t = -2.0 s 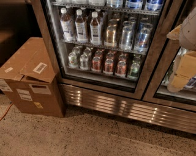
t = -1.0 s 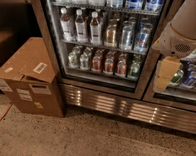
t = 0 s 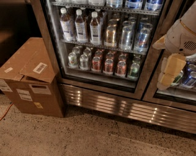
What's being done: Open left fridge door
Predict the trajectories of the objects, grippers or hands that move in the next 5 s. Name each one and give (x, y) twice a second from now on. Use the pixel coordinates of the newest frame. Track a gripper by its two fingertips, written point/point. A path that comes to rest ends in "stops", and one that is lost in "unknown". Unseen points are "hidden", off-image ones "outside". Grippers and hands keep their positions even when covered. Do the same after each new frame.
steel-framed glass fridge door: (104, 43) (104, 43) (78, 45) (54, 48) (57, 50) (61, 53) stops
robot gripper: (153, 46)/(161, 88) (155, 45)/(164, 86) (155, 45)/(165, 86) (156, 46)/(165, 87) (156, 48)/(166, 91) (156, 50)/(166, 95) (150, 51)/(161, 97) (142, 51)/(154, 98) (134, 51)/(146, 98) (133, 51)/(146, 98) (132, 52)/(150, 97)

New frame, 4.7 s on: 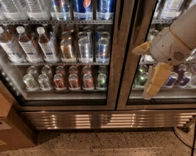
robot gripper: (133, 51)/(147, 98) (131, 53)/(151, 96) (131, 53)/(153, 95) (129, 53)/(153, 94) (127, 53)/(153, 93) (128, 53)/(152, 93) (130, 52)/(150, 94) (131, 53)/(149, 95) (130, 52)/(148, 94) (135, 43)/(153, 91) (135, 40)/(154, 89)

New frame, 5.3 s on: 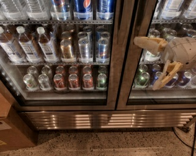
steel-framed glass fridge door: (62, 53) (62, 53) (62, 53) (62, 53) (62, 53) (80, 51) (79, 51) (79, 51) (78, 50) (72, 52) (53, 56)
robot gripper: (134, 40)/(154, 89) (134, 35)/(151, 81) (134, 29)/(149, 74) (134, 24)/(145, 69) (134, 22)/(142, 66) (140, 22)/(142, 64) (140, 22)/(137, 59) (138, 22)/(131, 47) (134, 24)/(131, 38) (130, 32)/(130, 39) (129, 37)/(130, 41)

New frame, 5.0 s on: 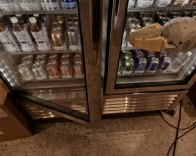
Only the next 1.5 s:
robot gripper: (129, 37)/(130, 41) (129, 37)/(130, 41) (129, 37)/(130, 41) (128, 33)/(129, 47)

